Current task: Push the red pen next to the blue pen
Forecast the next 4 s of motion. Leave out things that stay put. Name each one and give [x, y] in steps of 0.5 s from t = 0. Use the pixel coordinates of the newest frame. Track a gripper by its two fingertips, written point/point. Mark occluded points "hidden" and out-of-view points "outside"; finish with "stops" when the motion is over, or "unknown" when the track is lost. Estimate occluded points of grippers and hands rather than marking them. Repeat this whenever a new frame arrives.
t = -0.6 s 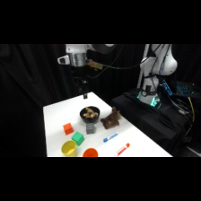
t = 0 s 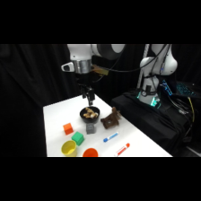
red pen: [122, 150] [122, 150] [122, 150] [122, 150] [122, 150] [121, 149] [117, 145] [111, 137] [107, 132]
blue pen: [111, 137] [111, 137] [111, 137] [111, 137] [111, 137] [111, 137] [110, 136] [107, 132] [106, 130]
black robot gripper: [91, 105]/[84, 98] [112, 125]/[101, 115] [134, 145]/[117, 133] [147, 161]/[128, 147] [142, 167]/[127, 152] [136, 167]/[123, 153] [127, 160]/[116, 147] [117, 149]/[108, 138] [110, 142]/[103, 132]

